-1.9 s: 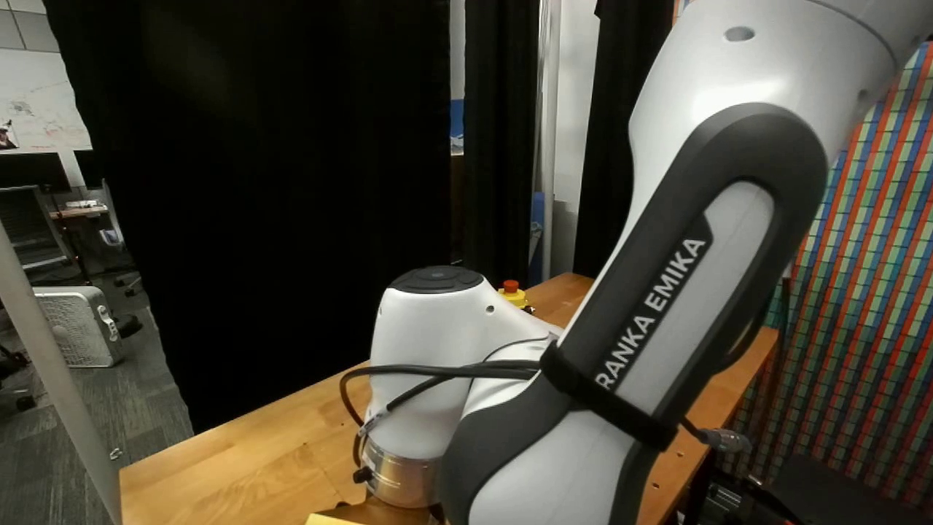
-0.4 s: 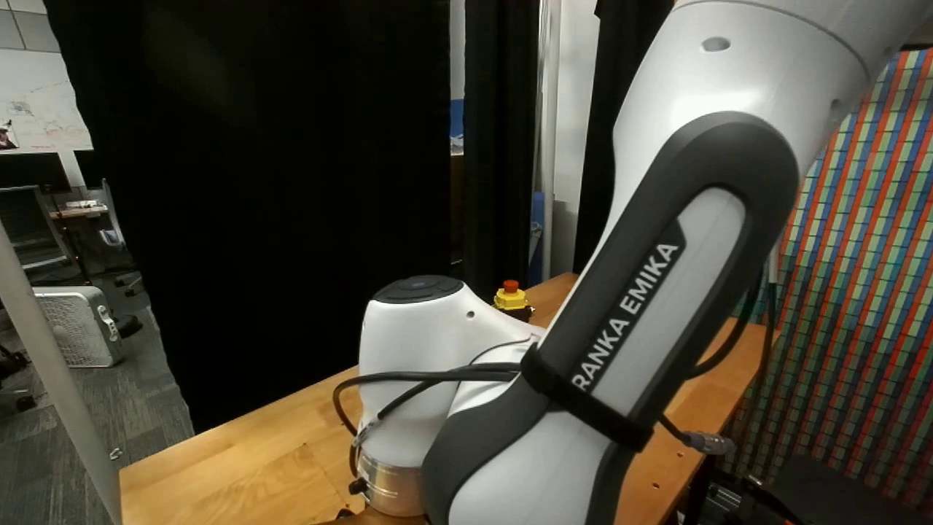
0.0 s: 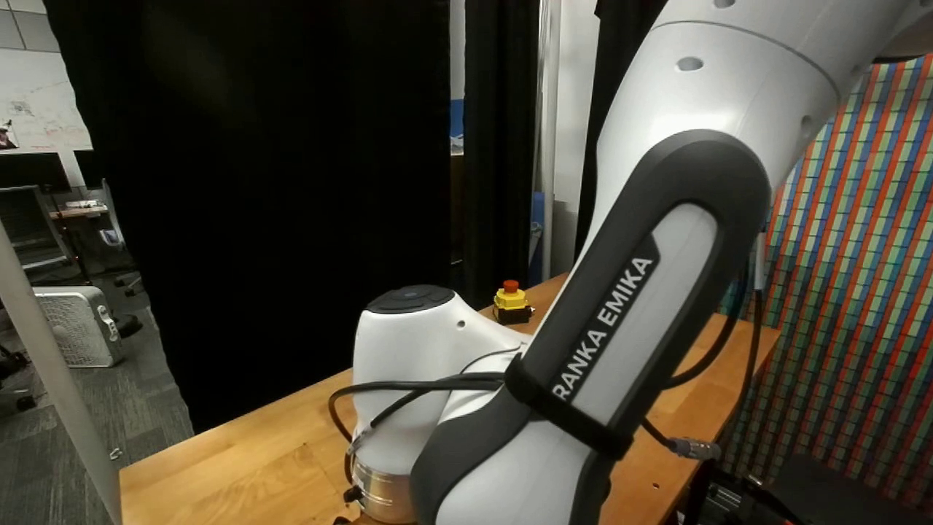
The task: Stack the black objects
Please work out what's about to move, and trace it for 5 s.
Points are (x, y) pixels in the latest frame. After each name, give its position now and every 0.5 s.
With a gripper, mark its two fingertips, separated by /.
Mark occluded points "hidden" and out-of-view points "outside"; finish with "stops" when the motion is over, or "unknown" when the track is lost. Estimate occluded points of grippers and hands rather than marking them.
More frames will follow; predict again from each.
black extruded bar: hidden hidden hidden hidden hidden hidden (471, 334) (452, 341) (432, 345) (419, 345) (416, 352)
gripper: outside outside outside outside (458, 519)/(405, 516) (492, 405)/(449, 412) (488, 332)/(455, 343) (455, 338)/(430, 351) (440, 343)/(419, 357) (424, 342)/(403, 355) (421, 349)/(401, 363)

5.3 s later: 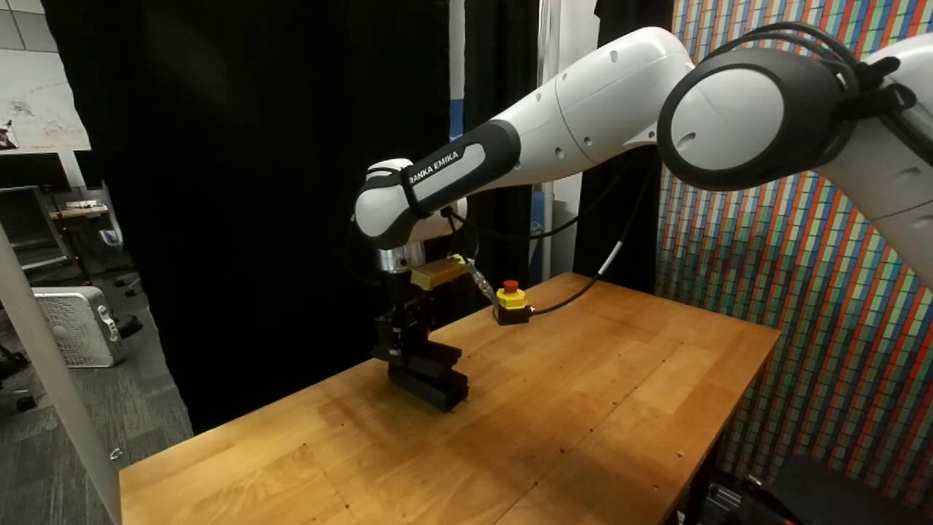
gripper: (425, 351)/(405, 365) (429, 351)/(409, 365) (429, 353)/(409, 367) (430, 353)/(411, 367) (432, 357)/(412, 371) (433, 358)/(412, 372) (434, 356)/(408, 373) (435, 356)/(406, 375) (428, 336)/(397, 354) (451, 290)/(411, 302) (502, 297)/(452, 303)

